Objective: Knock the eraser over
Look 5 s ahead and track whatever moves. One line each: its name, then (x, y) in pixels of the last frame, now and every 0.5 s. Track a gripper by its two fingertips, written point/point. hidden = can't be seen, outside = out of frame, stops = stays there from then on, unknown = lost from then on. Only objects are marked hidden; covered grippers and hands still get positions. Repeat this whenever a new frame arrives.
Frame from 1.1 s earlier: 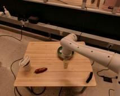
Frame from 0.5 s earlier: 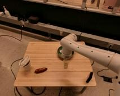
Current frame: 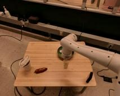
robot's right gripper: (66, 57)/(67, 69) (66, 57)/(67, 69) (66, 57)/(67, 69) (73, 56)/(73, 68) (89, 57)/(86, 68) (100, 61)/(95, 71) (104, 66)/(98, 76) (106, 70)/(100, 81) (103, 73)/(100, 82) (98, 77)/(98, 78) (97, 78)/(96, 79)

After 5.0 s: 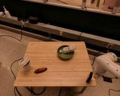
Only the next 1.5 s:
black eraser: (89, 78) (86, 77) (82, 77) (80, 76)
robot's right gripper: (97, 78)/(96, 79) (95, 78)/(95, 79) (85, 68)/(84, 69) (79, 59)/(78, 61)

